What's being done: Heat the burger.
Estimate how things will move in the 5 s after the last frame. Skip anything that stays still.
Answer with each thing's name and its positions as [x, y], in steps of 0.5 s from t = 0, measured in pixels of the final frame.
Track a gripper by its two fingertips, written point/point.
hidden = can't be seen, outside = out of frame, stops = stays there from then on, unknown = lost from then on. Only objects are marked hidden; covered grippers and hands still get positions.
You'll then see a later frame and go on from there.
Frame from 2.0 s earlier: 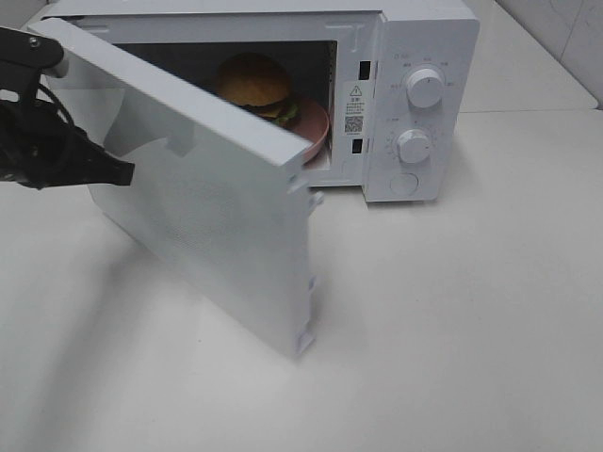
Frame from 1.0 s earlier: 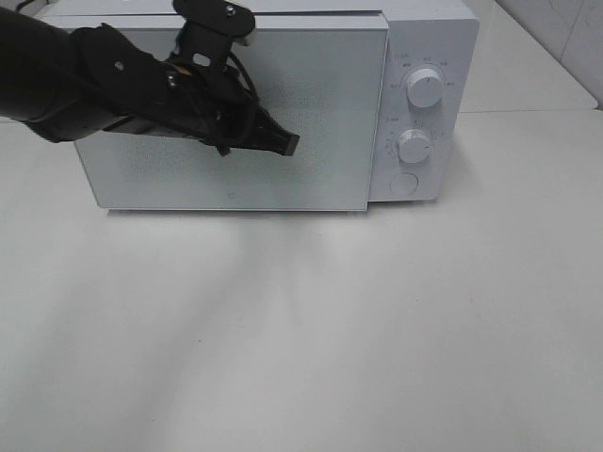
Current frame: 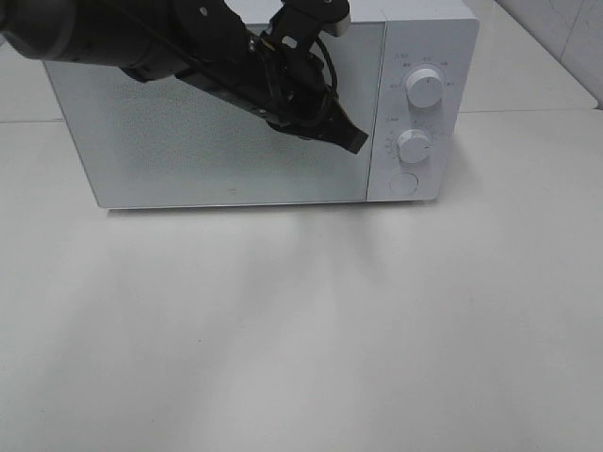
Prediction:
left gripper: [318, 109]/[328, 115] [262, 143]/[275, 151] [145, 145]/[160, 141] [0, 80]/[2, 83] outside outside outside outside outside outside outside

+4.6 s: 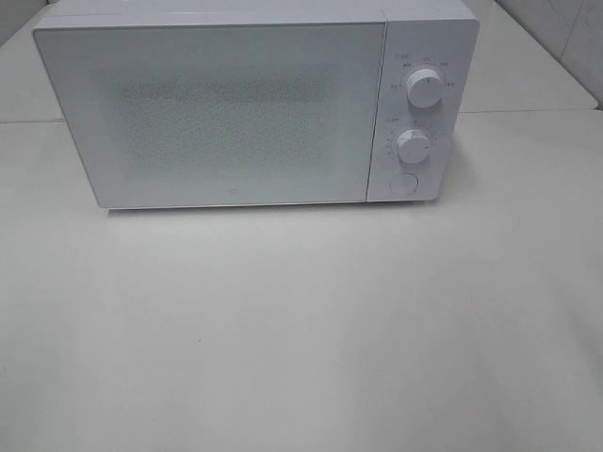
right gripper: outside [592, 122]/[601, 99] [552, 122]/[567, 85] [474, 122]/[501, 95] [413, 131]/[449, 122] [392, 144]/[434, 140] [393, 150]/[434, 147] [395, 148]/[432, 147] [392, 148]/[431, 145] [394, 146]/[431, 146] [396, 145]/[431, 147]

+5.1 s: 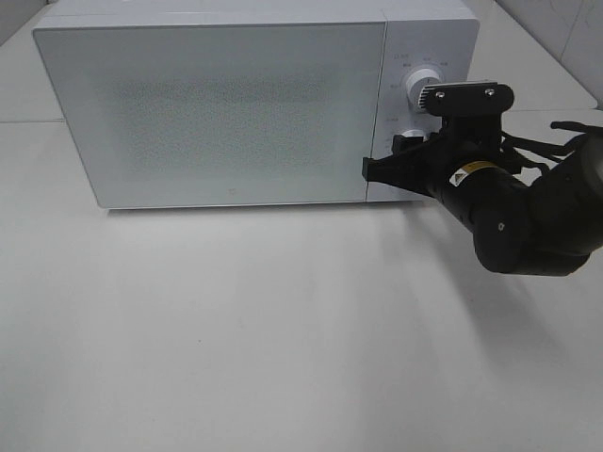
right gripper: [397, 145]/[431, 147] [404, 136]/[425, 158] [413, 131]/[416, 164] [411, 128]/[412, 166] [389, 124]/[402, 169] [366, 151]/[393, 163] [406, 211]/[429, 191] [504, 193]/[519, 178] [582, 179]/[592, 168] outside outside

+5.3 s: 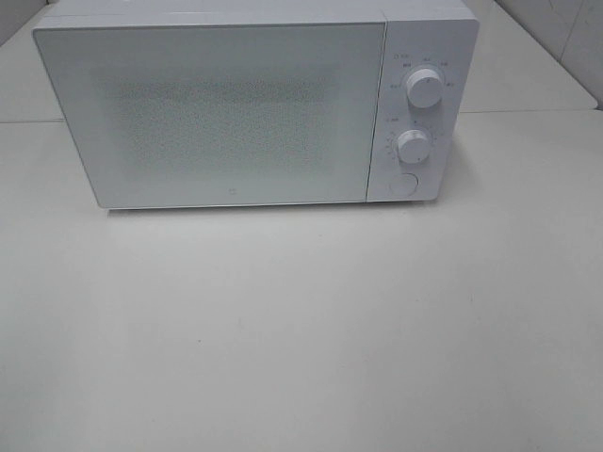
right gripper: outside outside outside outside outside [586, 100]/[594, 92] [482, 115]/[490, 109] [407, 174]/[415, 173] [406, 185]/[412, 186] [407, 194]/[412, 198] [412, 193]/[416, 199]

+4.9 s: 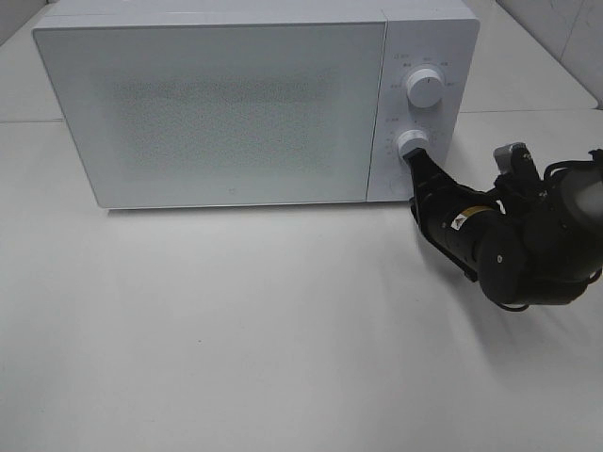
white microwave door: [219, 114] [219, 114] [219, 114] [219, 125] [181, 174] [149, 204] [140, 209] stops
right gripper: [414, 195]/[417, 201] [404, 187]/[408, 193] [398, 182]/[402, 188] [397, 180]/[401, 186] [400, 181]/[404, 187] [414, 191]/[419, 196] [397, 197]/[404, 198] [406, 232]/[413, 228] [429, 267]/[438, 263] [410, 274]/[425, 267] [379, 252]/[405, 244]

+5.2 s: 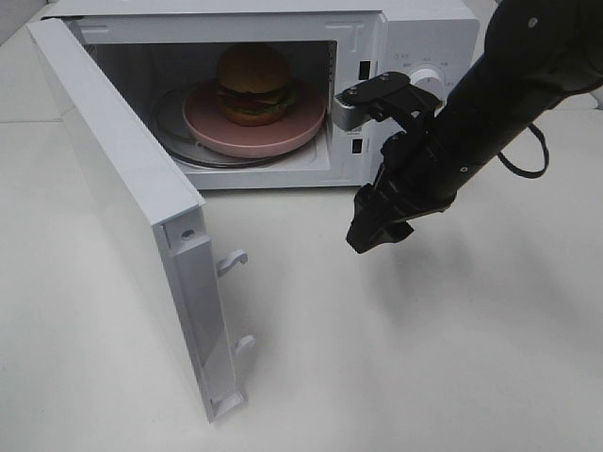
right gripper: [369, 237]/[399, 232] [315, 229]/[347, 232] [297, 194]/[311, 164] [278, 193]/[288, 146] [263, 195]/[273, 141] [254, 188]/[263, 137] [246, 181]/[253, 133] [242, 177]/[248, 130] [246, 178]/[251, 132] [249, 179]/[254, 133] [252, 179]/[256, 134]

